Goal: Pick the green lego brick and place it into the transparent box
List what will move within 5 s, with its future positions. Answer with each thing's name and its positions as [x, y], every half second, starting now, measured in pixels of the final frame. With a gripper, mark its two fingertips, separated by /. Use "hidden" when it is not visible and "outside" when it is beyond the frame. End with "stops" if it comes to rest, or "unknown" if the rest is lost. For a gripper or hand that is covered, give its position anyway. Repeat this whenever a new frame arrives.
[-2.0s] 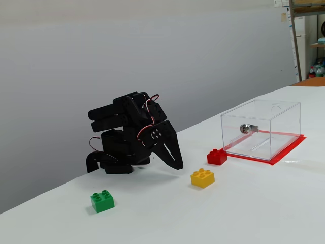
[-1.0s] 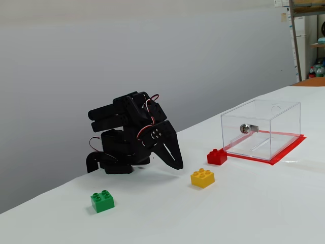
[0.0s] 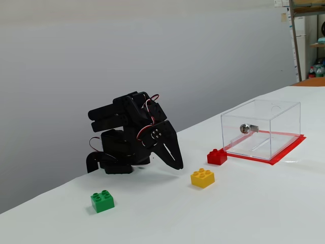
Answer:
gripper: [181, 169]/[180, 170] [181, 169]/[180, 170] [181, 169]/[180, 170] [181, 169]/[181, 169] [179, 170]/[178, 170] [160, 170]/[160, 170] [143, 167]/[143, 167] [116, 174]/[116, 174] [106, 173]/[106, 173] [100, 184]/[100, 184] [96, 188]/[93, 186]

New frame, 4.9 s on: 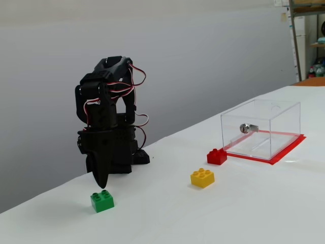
green lego brick: [103, 201] [103, 201] [103, 201] [103, 201] [103, 201] [99, 177] [136, 140] [171, 104] [196, 76] [216, 72] [236, 82]
gripper: [97, 187]/[97, 186] [92, 190]/[84, 186] [100, 200]/[90, 194] [101, 204]/[91, 197] [101, 204]/[95, 200] [98, 182]/[91, 183] [130, 146]/[116, 150] [186, 107]/[174, 112] [212, 73]/[208, 77] [218, 75]/[219, 78] [236, 79]/[240, 82]

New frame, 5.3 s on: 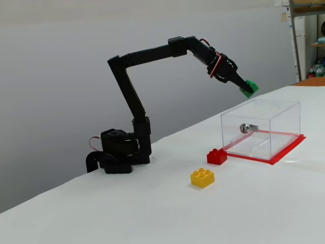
green lego brick: [249, 88] [257, 97] [262, 105] [272, 138] [270, 138] stops
gripper: [243, 90]/[247, 93] [251, 96]/[255, 99] [250, 95]/[260, 102] [250, 95]/[259, 101] [254, 90]/[254, 90] [238, 92]/[238, 92] [203, 111]/[203, 111] [188, 124]/[188, 124] [185, 140]/[185, 140] [191, 161]/[191, 161] [188, 167]/[188, 167]

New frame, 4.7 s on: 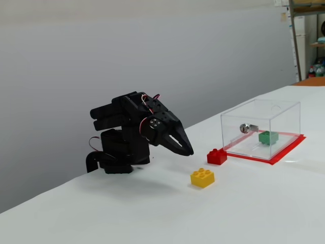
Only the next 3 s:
gripper: [190, 165]/[190, 165] [189, 167]/[189, 167] [178, 170]/[178, 170] stops

